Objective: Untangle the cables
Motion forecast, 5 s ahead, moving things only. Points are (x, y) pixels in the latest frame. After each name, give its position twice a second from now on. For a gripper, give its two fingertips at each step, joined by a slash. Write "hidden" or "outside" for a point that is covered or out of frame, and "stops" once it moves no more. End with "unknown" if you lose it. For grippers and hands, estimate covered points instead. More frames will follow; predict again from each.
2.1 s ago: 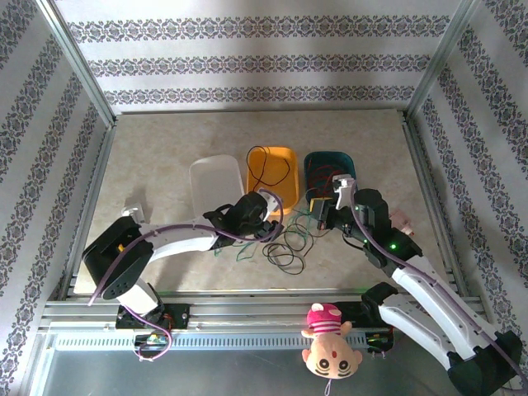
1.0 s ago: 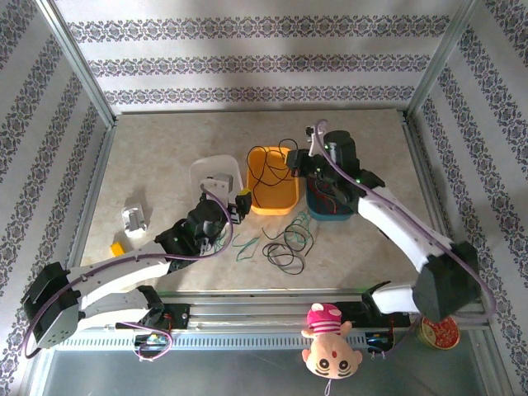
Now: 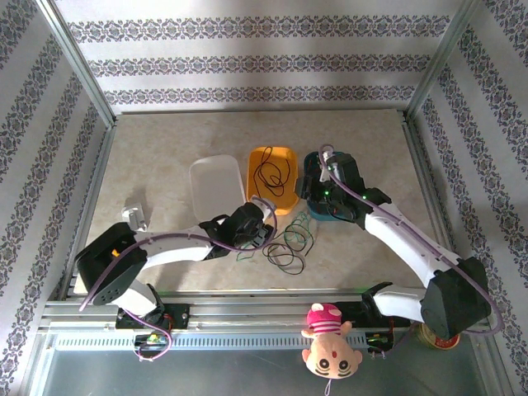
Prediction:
black cable: (293, 239) (284, 223) (275, 206) (266, 188) (274, 180) (275, 181) (270, 178) stops
black cable: (283, 257) (283, 257) (283, 257) (283, 257) (283, 257) (283, 257) (283, 257) (282, 254) (281, 235) (279, 176) (274, 181)
robot's left gripper: (261, 221)/(272, 229) (273, 213)/(273, 213) (271, 179)/(271, 179) (263, 150)/(263, 150) (262, 139)/(262, 139) (264, 161)/(285, 172) (218, 178)/(243, 180) (207, 178)/(233, 176) (207, 182)/(233, 179) (192, 189)/(217, 183) (196, 191)/(222, 186)
robot's right gripper: (298, 185)/(312, 187) (303, 187)/(317, 189) (294, 197)/(308, 197) (319, 190)/(333, 193) (322, 191)/(336, 194) (310, 201)/(324, 202) (280, 255)/(292, 249) (277, 257)/(285, 252) (284, 236)/(284, 236) (286, 150)/(287, 149) (272, 182)/(284, 181)

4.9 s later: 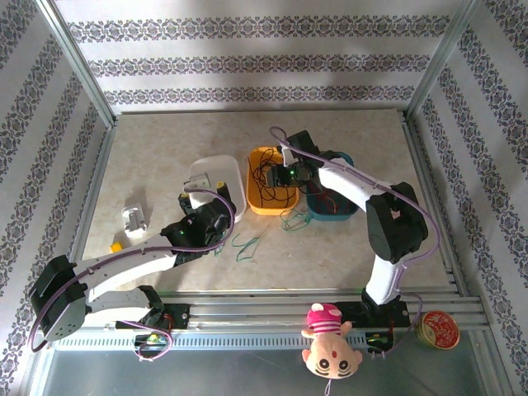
green cable: (246, 247) (246, 247) (246, 247) (241, 236) (227, 194) (216, 191) stops
green cable: (295, 220) (295, 220) (295, 220) (295, 220) (295, 220) (295, 220) (295, 220) (290, 217) (274, 209) (272, 200) (274, 197)
robot's left gripper: (192, 190)/(217, 185) (218, 199)/(242, 201) (224, 228)/(240, 232) (237, 231)/(237, 231) (212, 182)/(212, 182) (205, 178)/(228, 176) (211, 195)/(233, 192) (219, 196)/(241, 195) (246, 205)/(263, 211) (262, 208)/(272, 214) (267, 204)/(267, 204)
robot's right gripper: (270, 180)/(281, 180) (278, 193)/(290, 191) (283, 200)/(295, 199) (283, 201)/(296, 200) (283, 201)/(296, 199) (281, 220)/(293, 217) (280, 232)/(292, 229) (283, 225)/(283, 225) (275, 214)/(275, 214) (273, 206)/(273, 206) (283, 200)/(283, 200)

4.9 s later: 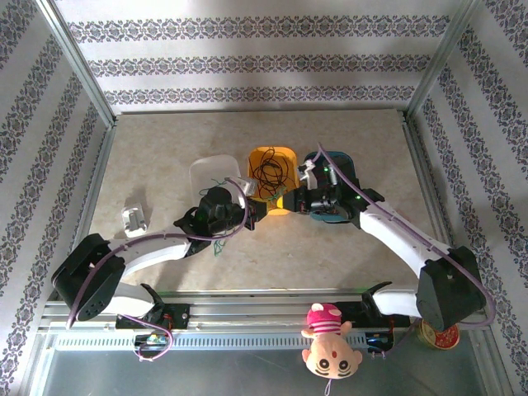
green cable: (273, 197) (276, 196) (216, 169) (214, 184) stops
green cable: (220, 243) (220, 243) (220, 243) (220, 243) hidden hidden (244, 210) (259, 191) (265, 178) (273, 180) (277, 187)
robot's left gripper: (269, 204)/(269, 204) (254, 207)/(254, 207) (213, 182)/(213, 182) (200, 180)/(224, 178) (209, 231)/(225, 233) (217, 242)/(225, 243) (239, 223)/(239, 223) (261, 194)/(261, 194) (266, 184)/(266, 184) (266, 184)/(266, 184) (265, 193)/(265, 193)
robot's right gripper: (278, 204)/(278, 204) (308, 189)/(309, 190) (302, 187)/(310, 192) (294, 194)/(303, 196) (291, 198)/(301, 201) (292, 199)/(301, 201) (282, 206)/(291, 207) (262, 216)/(268, 214) (261, 200)/(266, 198) (276, 190)/(276, 190) (292, 188)/(292, 188)

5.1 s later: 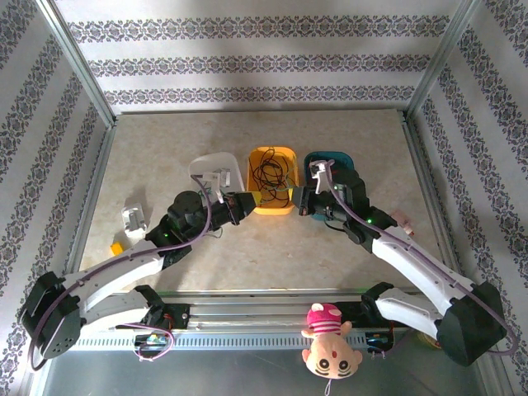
white plastic tray: (218, 188) (218, 188) (218, 188) (218, 188) (221, 187) (224, 186) (230, 181) (237, 176) (244, 170) stops
orange plastic tray: (273, 181) (273, 181) (273, 181) (273, 181) (274, 181) (275, 181) (281, 179) (288, 177) (295, 175) stops
teal plastic tray: (332, 186) (332, 186) (332, 186) (332, 186) (332, 186) (332, 186) (336, 186) (341, 186) (346, 186) (348, 181) (350, 168)
red cable: hidden (328, 184) (328, 184) (328, 184) (328, 184) (328, 184) (333, 184) (338, 184) (343, 184) (346, 179) (348, 167)
black cable: (271, 172) (271, 172) (271, 172) (271, 172) (271, 172) (272, 172) (278, 170) (285, 168) (292, 166) stops
black cable: (271, 179) (271, 179) (271, 179) (271, 179) (271, 179) (272, 178) (278, 177) (285, 175) (292, 173) stops
black cable: (270, 178) (270, 178) (270, 178) (270, 178) (271, 178) (272, 177) (278, 176) (285, 174) (292, 172) stops
black cable: (273, 181) (273, 181) (273, 181) (273, 181) (275, 181) (276, 181) (282, 180) (289, 178) (296, 176) stops
green cable: (213, 191) (213, 191) (213, 191) (213, 190) (217, 190) (220, 189) (226, 185) (233, 180) (240, 175) stops
green cable: (214, 185) (214, 185) (214, 185) (214, 185) (218, 184) (221, 183) (228, 179) (235, 174) (243, 169) stops
green cable: (276, 189) (237, 181) (225, 184) (221, 189) (223, 188) (226, 187) (232, 182) (239, 178) (247, 173) stops
robot's left gripper: (260, 194)/(260, 194) (226, 193)/(232, 193) (153, 198)/(176, 188) (154, 203)/(179, 193) (157, 204)/(182, 194) (193, 191)/(203, 189) (214, 167)/(218, 167) (204, 164)/(231, 162) (163, 184)/(194, 177) (153, 201)/(183, 192) (144, 207)/(174, 197)
robot's right gripper: (292, 191)/(292, 191) (263, 184)/(263, 184) (237, 183)/(244, 181) (260, 178)/(271, 175) (319, 183)/(332, 184) (319, 189)/(333, 189) (319, 190)/(333, 190) (335, 185)/(350, 188) (349, 220)/(362, 226) (343, 217)/(356, 223) (338, 198)/(351, 203)

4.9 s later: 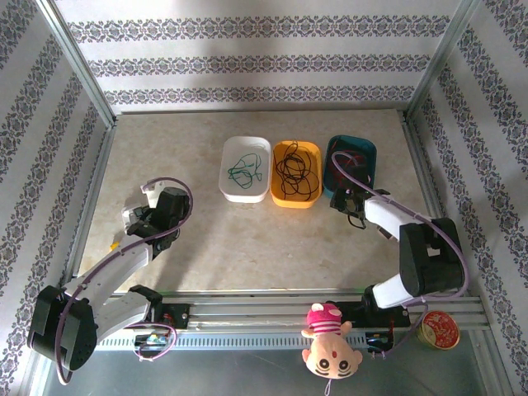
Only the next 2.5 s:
robot's left gripper: (146, 207)/(176, 198) (130, 204)/(161, 194) (138, 199)/(167, 193) (143, 186)/(171, 181) (145, 189)/(174, 185) (151, 188)/(179, 185)
robot's right gripper: (338, 201)/(350, 206) (336, 190)/(366, 195) (334, 188)/(363, 187) (327, 182)/(356, 176) (341, 178)/(370, 176) (341, 180)/(369, 179)

